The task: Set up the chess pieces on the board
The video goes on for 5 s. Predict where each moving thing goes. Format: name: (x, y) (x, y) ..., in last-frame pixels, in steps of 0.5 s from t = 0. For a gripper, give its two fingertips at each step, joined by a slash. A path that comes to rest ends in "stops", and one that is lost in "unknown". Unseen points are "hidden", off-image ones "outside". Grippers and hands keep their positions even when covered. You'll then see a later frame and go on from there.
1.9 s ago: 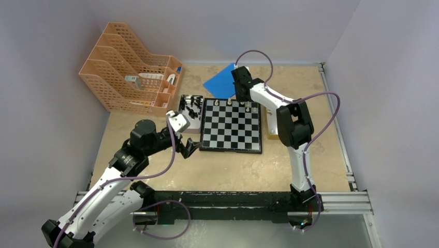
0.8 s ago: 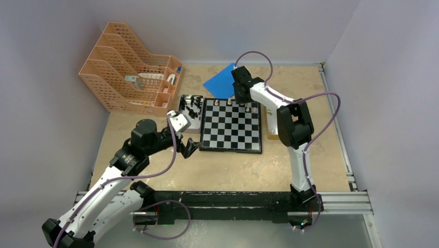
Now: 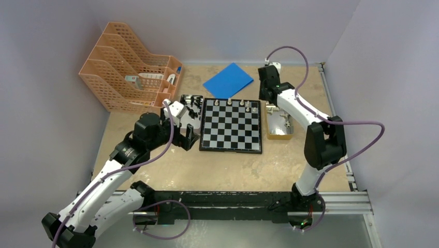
white chess piece: (279, 119) (279, 119) (279, 119) (279, 119) (279, 119) (279, 119) (277, 116) (262, 112) (235, 115) (227, 114) (226, 114)
robot's left gripper: (182, 124)/(199, 135) (182, 126)/(198, 137) (183, 127)/(198, 138) (183, 127)/(198, 138) (183, 127)/(198, 138) (183, 127)/(198, 138) (184, 127)/(198, 136) (199, 131)/(209, 134) (215, 118)/(221, 119) (221, 114)/(226, 114) (222, 113)/(225, 114)
robot's right gripper: (265, 95)/(269, 95) (279, 99)/(283, 101) (273, 104)/(276, 106) (271, 109)/(274, 112) (273, 111)/(274, 112) (280, 116)/(281, 116) (283, 113)/(284, 113) (268, 102)/(268, 103) (234, 113)/(234, 113) (227, 112)/(228, 112) (227, 112)/(227, 113)

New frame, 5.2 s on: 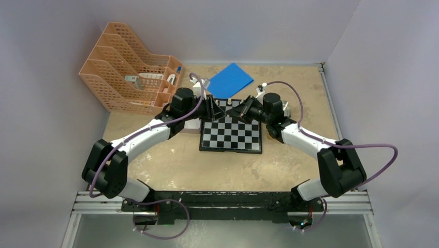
white chess piece: (226, 114) (226, 114) (221, 110) (212, 104) stops
robot's left gripper: (223, 113)/(226, 114) (224, 113)/(226, 114) (220, 108)/(222, 108) (213, 103)/(214, 103) (212, 97)/(214, 98) (210, 100)/(212, 101) (210, 100)/(212, 100) (210, 100)/(212, 100) (209, 100)/(213, 101) (208, 89)/(218, 91) (199, 107)/(212, 111)
robot's right gripper: (227, 112)/(227, 113) (226, 112)/(227, 113) (231, 113)/(239, 119) (238, 112)/(252, 119) (239, 110)/(253, 116) (239, 110)/(254, 116) (239, 109)/(255, 115) (240, 109)/(255, 115) (239, 109)/(254, 115) (243, 102)/(260, 108) (270, 101)/(282, 110)

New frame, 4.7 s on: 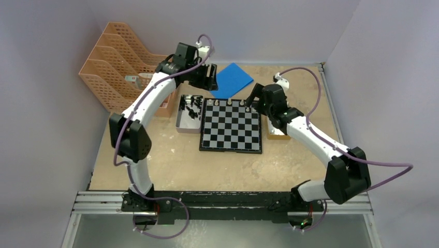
white chess piece: hidden hidden hidden (283, 116) (282, 115) (281, 114) (267, 107) (248, 102) (238, 104) (235, 106) (235, 108)
robot's left gripper: (206, 85)/(218, 89) (195, 122)/(207, 126) (193, 128)/(205, 133) (193, 127)/(205, 133) (194, 128)/(205, 133) (196, 129)/(206, 133) (208, 120)/(214, 122) (221, 96)/(226, 97) (225, 101)/(229, 100) (229, 102)/(232, 101) (234, 106)/(236, 105)
robot's right gripper: (248, 100)/(265, 107) (278, 103)/(284, 109) (279, 108)/(282, 113) (278, 112)/(282, 116) (279, 113)/(280, 115) (282, 109)/(283, 111) (273, 100)/(275, 101) (242, 109)/(245, 108) (237, 108)/(239, 106) (235, 110)/(237, 108) (234, 111)/(236, 110)

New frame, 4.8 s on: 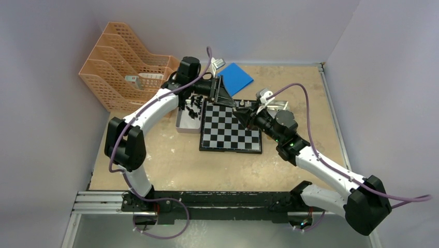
robot's left gripper: (234, 105)/(236, 104) (235, 106)/(235, 106) (237, 105)/(238, 105) (239, 95)/(240, 97) (237, 95)/(238, 97) (237, 94)/(238, 96) (237, 97)/(238, 99) (236, 99)/(237, 101) (236, 100)/(238, 101) (235, 100)/(238, 102) (236, 94)/(240, 97)
robot's right gripper: (234, 111)/(236, 109) (233, 111)/(235, 110) (232, 112)/(242, 106) (240, 112)/(257, 109) (248, 113)/(265, 112) stops

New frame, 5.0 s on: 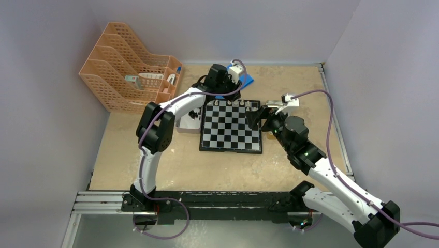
robot's left gripper: (236, 93)/(240, 96) (224, 87)/(234, 93) (202, 110)/(215, 119) (194, 129)/(207, 140) (194, 131)/(207, 142) (192, 131)/(205, 142) (192, 131)/(204, 141) (192, 131)/(204, 141) (193, 131)/(204, 141) (193, 132)/(203, 141) (200, 134)/(208, 138)
robot's right gripper: (246, 111)/(264, 111) (248, 107)/(266, 109) (265, 104)/(280, 107) (280, 105)/(289, 104) (279, 111)/(284, 109) (279, 113)/(283, 111) (278, 115)/(281, 114) (275, 117)/(278, 115) (275, 119)/(278, 117) (276, 118)/(276, 118) (277, 108)/(277, 108)

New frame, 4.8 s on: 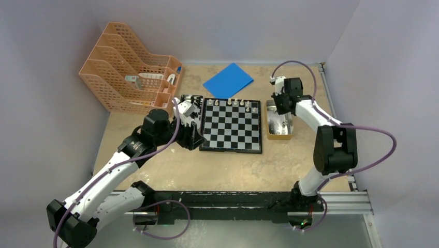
white chess piece: (278, 114) (255, 109) (236, 105) (229, 105) (229, 105) (228, 105) (228, 106) (228, 112) (228, 120) (228, 127) (227, 132)
robot's left gripper: (197, 133)/(206, 139) (207, 126)/(214, 129) (209, 110)/(219, 115) (223, 103)/(232, 111) (227, 102)/(234, 109) (230, 105)/(233, 108) (227, 108)/(230, 111) (226, 121)/(228, 125) (227, 129)/(228, 133) stops
robot's right gripper: (278, 110)/(279, 110) (254, 104)/(255, 103) (235, 104)/(235, 105) (230, 102)/(230, 102) (229, 101)/(229, 102) (229, 103)/(230, 103) (230, 107)/(232, 108) (230, 112)/(233, 110) (228, 124)/(229, 123) (228, 131)/(229, 130) (229, 134)/(229, 133)

